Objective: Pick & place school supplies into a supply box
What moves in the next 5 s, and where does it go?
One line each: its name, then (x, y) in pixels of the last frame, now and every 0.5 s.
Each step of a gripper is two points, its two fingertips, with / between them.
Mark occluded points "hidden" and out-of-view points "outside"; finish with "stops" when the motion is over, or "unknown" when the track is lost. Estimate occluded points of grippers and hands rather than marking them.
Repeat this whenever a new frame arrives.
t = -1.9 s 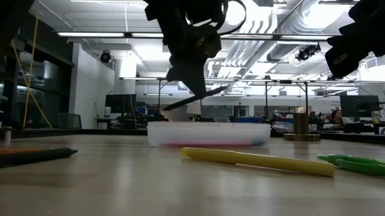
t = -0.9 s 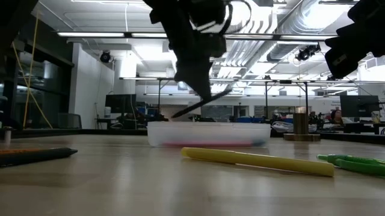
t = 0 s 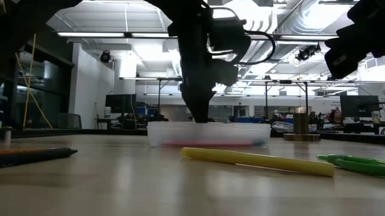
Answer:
black pen: (196, 128) (198, 136) (200, 141) stops
robot's left gripper: (203, 129)/(203, 129) (204, 129)/(205, 129) (204, 129)/(206, 129) (205, 120)/(208, 119) (205, 74)/(211, 68) (180, 35)/(187, 23) (166, 14)/outside (184, 15)/outside (216, 16)/(209, 3) (224, 61)/(214, 52) (235, 108)/(225, 106)
robot's right gripper: (336, 34)/(329, 41) (336, 35)/(328, 41) (336, 35)/(328, 41) (336, 35)/(328, 41) (336, 34)/(329, 41) (335, 35)/(328, 41) (335, 34)/(328, 41) (337, 33)/(329, 40) (337, 32)/(330, 40) (338, 36)/(331, 42) (338, 47)/(331, 53)

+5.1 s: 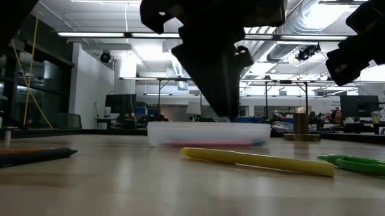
yellow highlighter: (257, 161) (257, 161) (257, 161) (257, 161) (255, 161) (234, 132) (236, 73) (233, 28) (221, 0) hidden hidden
robot's left gripper: (231, 116)/(220, 114) (244, 129)/(231, 129) (255, 147)/(245, 152) (255, 171)/(245, 178) (248, 177)/(247, 178) (235, 135)/(234, 135) (238, 73)/(237, 72) (238, 25)/(238, 24) outside outside outside
robot's right gripper: (338, 47)/(331, 53) (335, 49)/(328, 55) (334, 50)/(328, 56) (334, 51)/(328, 57) (334, 51)/(328, 57) (334, 51)/(328, 57) (334, 47)/(328, 54) (331, 33)/(325, 41) (329, 14)/(323, 23) (326, 2)/(319, 10) outside/(312, 6)

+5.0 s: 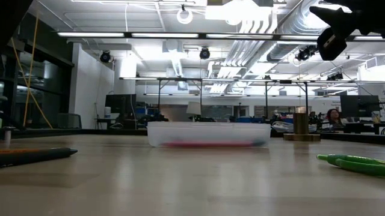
yellow highlighter: hidden hidden hidden (265, 4) (267, 4) (270, 4) (270, 5) (269, 7) (267, 10) (266, 12) (265, 12)
robot's left gripper: outside outside outside outside outside outside outside outside outside (277, 1)/outside (277, 2)/outside
robot's right gripper: outside/(312, 6) outside/(311, 0) outside outside outside/(303, 15) outside/(295, 15) outside/(291, 8) outside outside/(268, 8) outside/(269, 7) outside

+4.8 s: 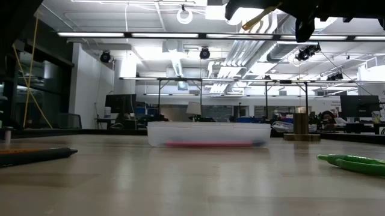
yellow highlighter: (265, 13) (265, 12) (263, 16) (263, 26) (266, 36) (269, 37) (264, 25) hidden hidden hidden hidden
robot's left gripper: (277, 2)/(277, 0) (276, 3)/outside (266, 11)/(272, 1) (230, 19)/(236, 9) (194, 56)/(197, 49) (189, 73)/(194, 66) (159, 71)/(164, 63) (137, 71)/(142, 61) (124, 84)/(128, 77) (126, 88)/(128, 81) (119, 90)/(121, 83)
robot's right gripper: outside/(271, 1) outside outside/(272, 0) (271, 9)/(270, 10) (272, 19)/(272, 19) (274, 20)/(274, 21) (271, 12)/(271, 13) outside outside outside outside

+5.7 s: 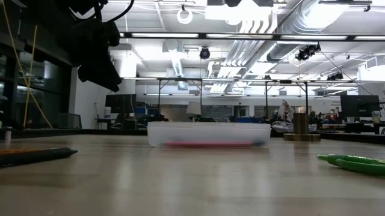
yellow highlighter: hidden (194, 27) (197, 39) (192, 54) (185, 67) (192, 76) (207, 81) (217, 87) (215, 95) (214, 100) (217, 107)
robot's left gripper: (119, 90)/(121, 82) (118, 91)/(119, 84) (114, 99)/(116, 92) (118, 98)/(120, 91) (120, 96)/(122, 89) (120, 96)/(122, 89) (120, 96)/(122, 89) (119, 97)/(122, 89) (119, 97)/(121, 90) (112, 103)/(115, 97) (110, 104)/(113, 100)
robot's right gripper: outside outside (191, 27)/(191, 27) (189, 37)/(189, 38) (171, 49)/(171, 50) (183, 62)/(183, 63) (193, 57)/(193, 57) (210, 83)/(210, 83) (204, 94)/(203, 94) (204, 95)/(204, 96) (208, 106)/(208, 106)

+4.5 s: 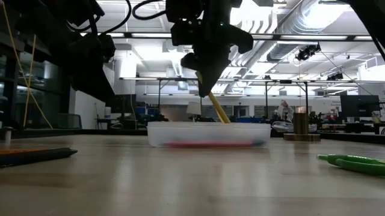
yellow highlighter: (214, 100) (217, 107) (212, 107) (211, 114) (210, 119) (208, 119) hidden hidden hidden hidden hidden
robot's right gripper: (204, 95)/(204, 96) (208, 106)/(208, 106) (204, 105)/(203, 105) (203, 121)/(203, 121) (200, 121)/(199, 121) (198, 120)/(197, 121) (198, 120)/(196, 120) (205, 113)/(202, 114) (236, 89)/(234, 91) (252, 33)/(250, 36) outside

